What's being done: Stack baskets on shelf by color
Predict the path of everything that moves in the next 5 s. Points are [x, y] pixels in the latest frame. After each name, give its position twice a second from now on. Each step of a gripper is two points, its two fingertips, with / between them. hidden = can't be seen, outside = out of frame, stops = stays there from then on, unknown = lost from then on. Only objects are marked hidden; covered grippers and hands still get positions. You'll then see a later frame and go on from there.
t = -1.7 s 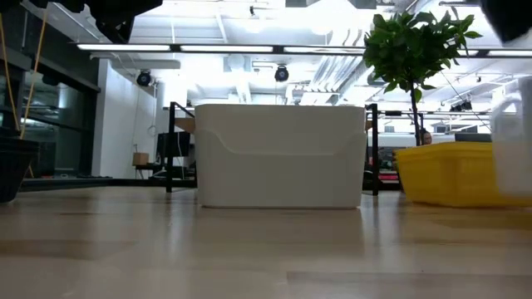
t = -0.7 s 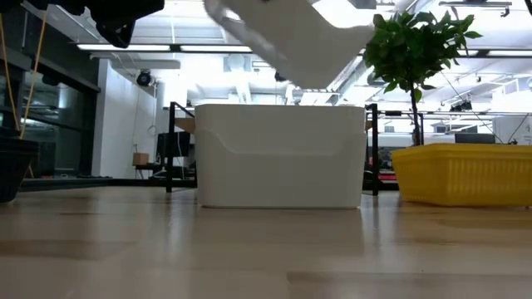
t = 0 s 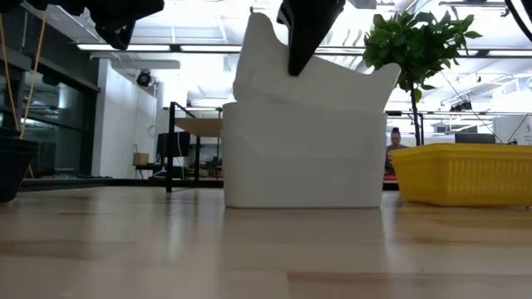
white plastic basket: [310, 93] [308, 103] [305, 112] [305, 113] [305, 113] [305, 113] [305, 112] [301, 108] [303, 118] [302, 125] [302, 130]
robot's right gripper: [294, 75]/[294, 75] [296, 75]/[295, 76] [326, 81]/[319, 83] [339, 65]/[334, 65] [367, 76]/[374, 76] [362, 117]/[376, 124] [358, 119]/[359, 119] [347, 101]/[347, 101] [345, 92]/[345, 92] [344, 107]/[344, 107] [356, 90]/[364, 96]

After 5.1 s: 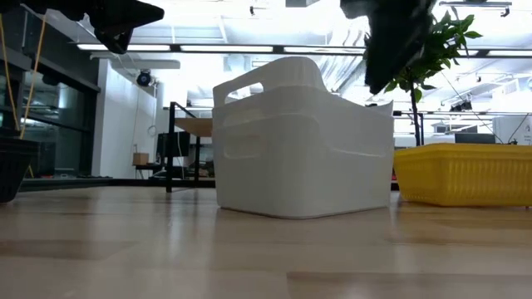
white plastic basket: [302, 154] [302, 154] [304, 154] [311, 154] [309, 107] [314, 42] [326, 43] [336, 81] [343, 84] stops
white plastic basket: [302, 131] [302, 131] [304, 131] [311, 131] [312, 87] [319, 26] [330, 31] [338, 71] [345, 73] [341, 78] [341, 78]
robot's right gripper: [364, 86]/[370, 93] [370, 25]/[352, 42] [371, 114]/[347, 113] [379, 162]/[353, 155] [346, 148]/[345, 147] outside [286, 47]/[286, 47] [299, 79]/[299, 79] [304, 81]/[306, 81] [302, 79]/[311, 80] [286, 54]/[295, 55]

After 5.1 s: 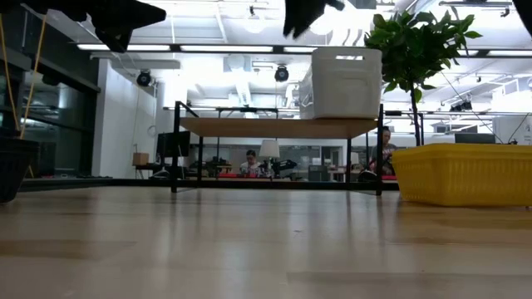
stack of yellow baskets: [471, 174] [471, 174] [471, 174] [467, 174] [466, 174] [466, 174] [469, 174] [326, 45] [276, 51] [252, 62] [269, 81]
robot's left gripper: [166, 16]/outside [166, 20]/[157, 3] [165, 27]/[156, 9] stops
robot's right gripper: [284, 38]/[292, 40] [344, 6]/[346, 10] [475, 115]/[462, 116] [506, 163]/[485, 160] [468, 132]/[452, 130] [502, 164]/[484, 160] [503, 179]/[492, 176] [333, 17]/[333, 18] outside [243, 63]/[243, 63] [249, 70]/[250, 70]

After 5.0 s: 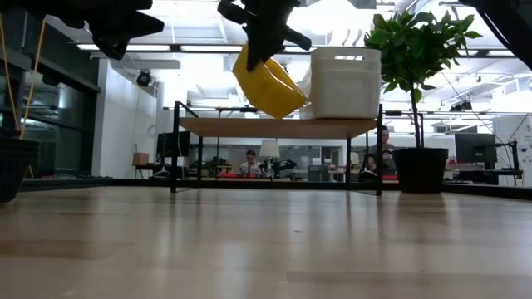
stack of yellow baskets: [269, 81] [269, 82] [260, 97] [260, 97] [260, 97] [260, 97] [260, 96] [259, 96] [259, 96] [259, 96] [264, 96]
robot's right gripper: [249, 70]/[250, 70] [250, 71]/[253, 72] [248, 69]/[261, 73] [232, 40]/[243, 42] [276, 62]/[276, 62] [275, 78]/[275, 78] [247, 75]/[247, 75] [224, 56]/[224, 56] [202, 64]/[202, 64] [216, 77]/[216, 77] [228, 83]/[228, 83]

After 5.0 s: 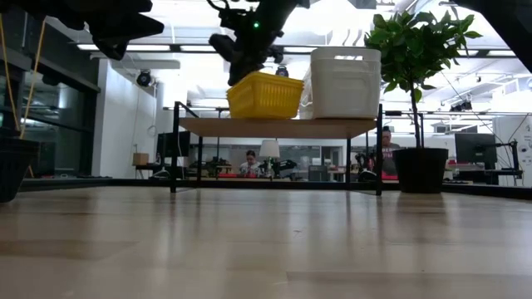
stack of yellow baskets: [264, 96] [264, 96] [265, 96] [267, 97] [270, 97] [272, 97] [278, 95] stops
robot's left gripper: [164, 29]/[156, 13] [164, 29]/[156, 13] [164, 33]/[157, 18] [166, 33]/[159, 19] [165, 33]/[159, 19] [165, 33]/[159, 20] [165, 33]/[158, 20] [165, 33]/[158, 20] [164, 38]/[157, 25] [165, 34]/[158, 19] outside
robot's right gripper: [228, 83]/[228, 83] [230, 80]/[230, 80] [215, 55]/[215, 55] [221, 85]/[221, 85] [235, 89]/[235, 89] [219, 73]/[219, 73] [238, 93]/[238, 93] [236, 78]/[236, 78] [264, 21]/[264, 21] [334, 15]/[334, 15] [352, 4]/[352, 4]

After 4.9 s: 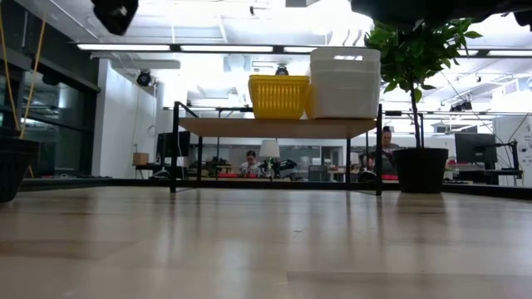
stack of black baskets: [7, 169] [7, 169] [5, 168] [29, 142] [93, 78] [158, 14] [189, 35] [212, 77] [218, 90] [218, 95] [218, 97]
robot's left gripper: outside [8, 72]/outside outside outside outside [131, 4]/[131, 4] [186, 55]/[186, 55] [200, 85]/[200, 85] [198, 91]/[199, 91] [194, 89]/[202, 87] [196, 81]/[208, 78]
robot's right gripper: [353, 1]/[353, 2] [352, 5]/[352, 5] [353, 11]/[353, 11] [353, 12]/[353, 12] [353, 13]/[353, 13] [353, 14]/[353, 14] [354, 17]/[353, 17] [354, 21]/[354, 21] stops

